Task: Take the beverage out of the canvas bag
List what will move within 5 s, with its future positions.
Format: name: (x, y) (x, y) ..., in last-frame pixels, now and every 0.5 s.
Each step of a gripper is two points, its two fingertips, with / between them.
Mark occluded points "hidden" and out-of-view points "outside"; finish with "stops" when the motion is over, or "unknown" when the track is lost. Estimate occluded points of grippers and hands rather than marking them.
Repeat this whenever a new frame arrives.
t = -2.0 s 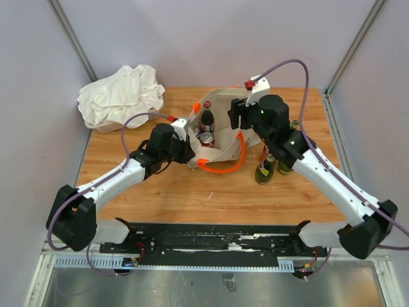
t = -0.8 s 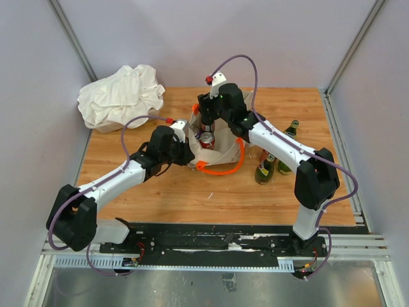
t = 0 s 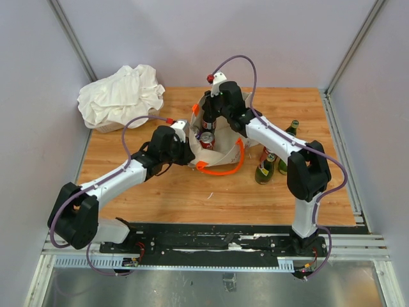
glass cola bottle: (208, 122) (211, 124) (214, 111) (228, 70) (282, 60) (274, 92) (267, 107) (263, 117) (264, 120) stops
robot's left gripper: (193, 156)/(194, 156) (193, 155)/(195, 156) (194, 154)/(196, 154) (194, 153)/(195, 153) (194, 153)/(195, 153) (195, 152)/(196, 152) (193, 150)/(194, 150) (186, 149)/(187, 149) (180, 150)/(182, 150) (176, 150)/(178, 150) (176, 151)/(177, 151)
robot's right gripper: (205, 107)/(209, 105) (203, 109)/(208, 106) (206, 99)/(211, 95) (224, 52)/(231, 47) (280, 35)/(288, 33) (273, 69)/(280, 67) (262, 93)/(268, 91) (261, 98)/(267, 97) (263, 100)/(269, 99) (263, 92)/(278, 91) (235, 83)/(249, 78)

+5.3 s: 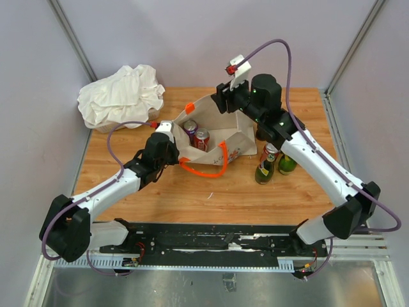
red soda can: (201, 140) (202, 141) (202, 141) (202, 141) (203, 140) (203, 134) (209, 133) (222, 149) (233, 160) (238, 157) (241, 154)
robot's right gripper: (212, 95)/(223, 88) (197, 131)/(211, 120) (194, 143)/(210, 132) (196, 144)/(211, 135) (198, 143)/(208, 136) (197, 139)/(207, 131) (205, 119)/(217, 109) (222, 156)/(234, 144) (228, 167)/(240, 158) (234, 159)/(246, 153) (236, 153)/(249, 149)

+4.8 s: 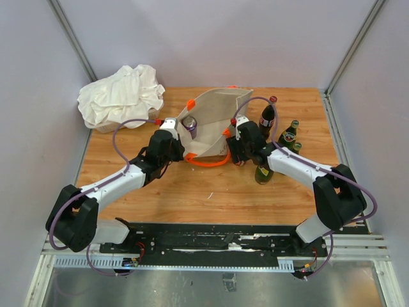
robot's right gripper: (234, 155)/(247, 150) (239, 152)/(252, 148) (237, 147)/(257, 140) (224, 111)/(238, 104) (196, 123)/(208, 116) (183, 126)/(200, 118) (180, 126)/(197, 118) (180, 130)/(196, 121) (178, 129)/(193, 121) (182, 130)/(193, 124) (188, 131)/(199, 124)

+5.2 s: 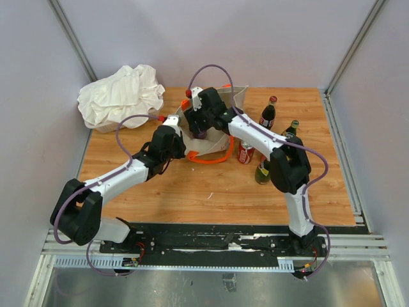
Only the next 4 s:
purple soda can: (199, 128) (207, 133) hidden hidden hidden (229, 172) stops
robot's left gripper: (183, 146)/(185, 146) (182, 140)/(185, 140) (181, 139)/(185, 139) (178, 137)/(187, 137) (168, 132)/(190, 133) (162, 128)/(185, 128) (149, 119)/(173, 118) (136, 117)/(160, 111) (133, 122)/(158, 115)
robot's right gripper: (191, 129)/(202, 122) (200, 132)/(212, 121) (219, 168)/(230, 157) (220, 172)/(232, 164) (221, 173)/(234, 166) (221, 174)/(240, 163) (239, 120)/(263, 113) (320, 105)/(345, 115) (326, 123)/(350, 135)

